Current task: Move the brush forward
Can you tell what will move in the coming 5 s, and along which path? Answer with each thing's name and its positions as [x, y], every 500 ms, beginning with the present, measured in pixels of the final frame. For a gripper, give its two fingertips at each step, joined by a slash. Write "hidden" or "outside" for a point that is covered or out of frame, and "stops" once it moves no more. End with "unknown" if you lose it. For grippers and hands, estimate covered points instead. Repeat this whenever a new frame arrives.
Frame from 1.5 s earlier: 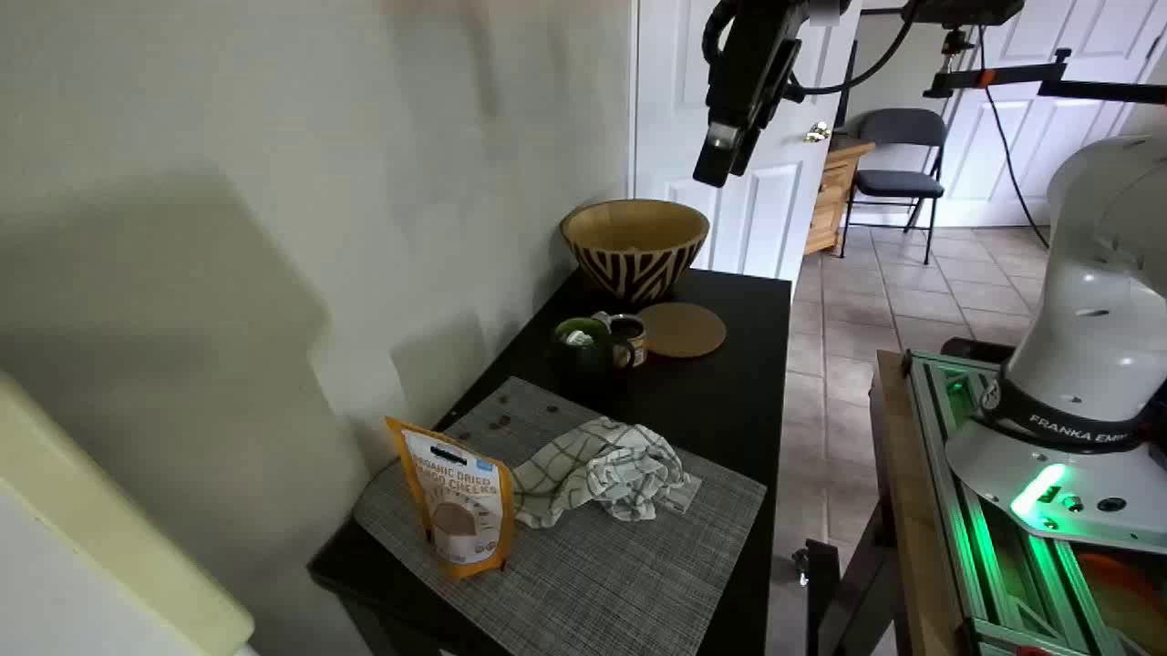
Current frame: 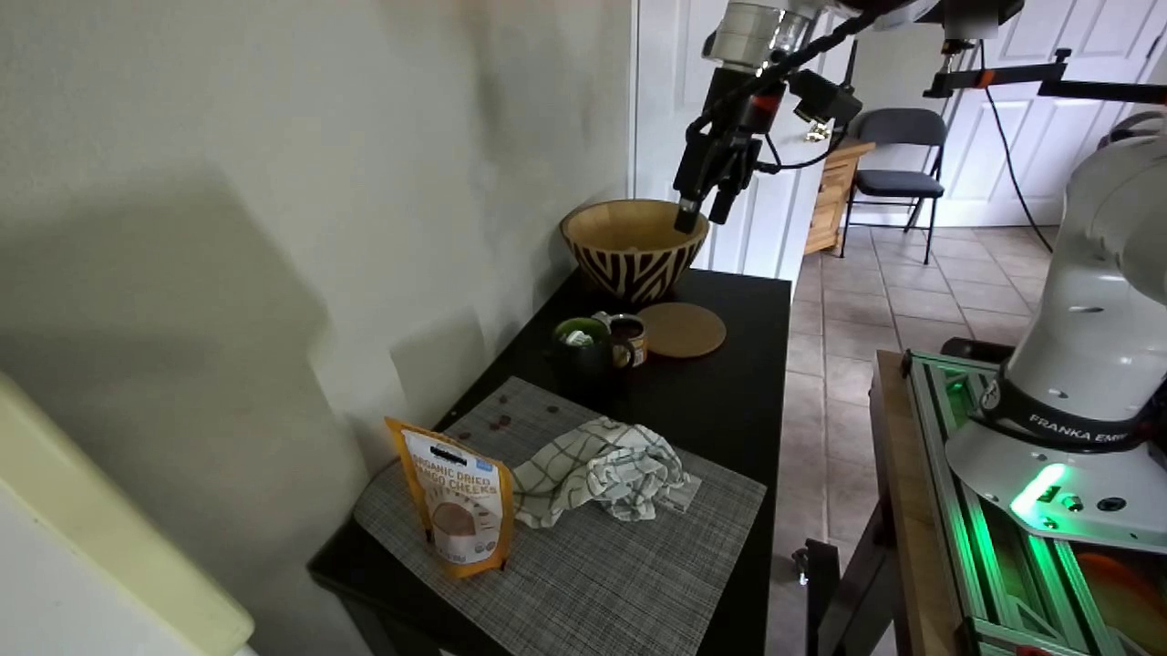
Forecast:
gripper: [714, 223]/[684, 233] [711, 229]/[682, 238] [679, 243]/[645, 251] [653, 263]/[616, 273] [634, 299]/[595, 311] [596, 311]/[556, 325] [594, 319]/[559, 334] [598, 323]/[564, 338] [597, 335]/[573, 346] [593, 340]/[576, 348] [587, 327]/[570, 337]

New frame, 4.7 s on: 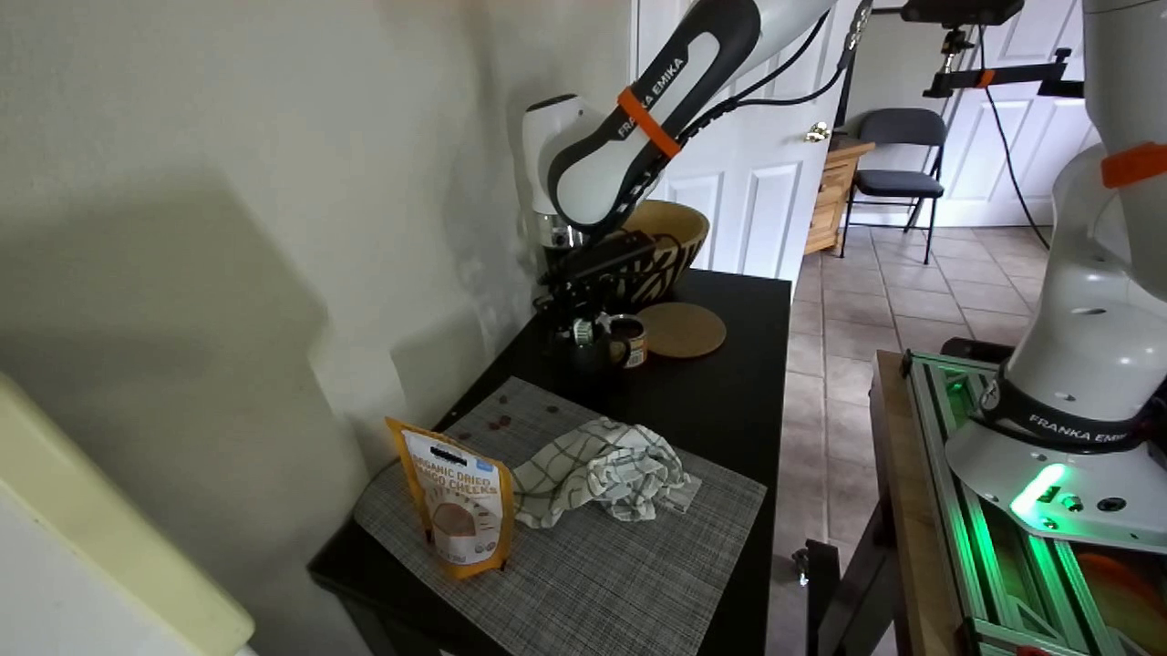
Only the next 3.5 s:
green and white brush: [576, 344] [575, 327] [572, 299] [611, 322] [666, 363] [724, 339] [724, 343] [692, 377]
gripper: [591, 337]/[573, 345] [587, 319]/[570, 328] [587, 284]/[568, 294] [597, 303]/[577, 315] [675, 346]/[657, 360] [734, 323]/[721, 338] [731, 330]/[721, 346] [703, 367]/[678, 396]

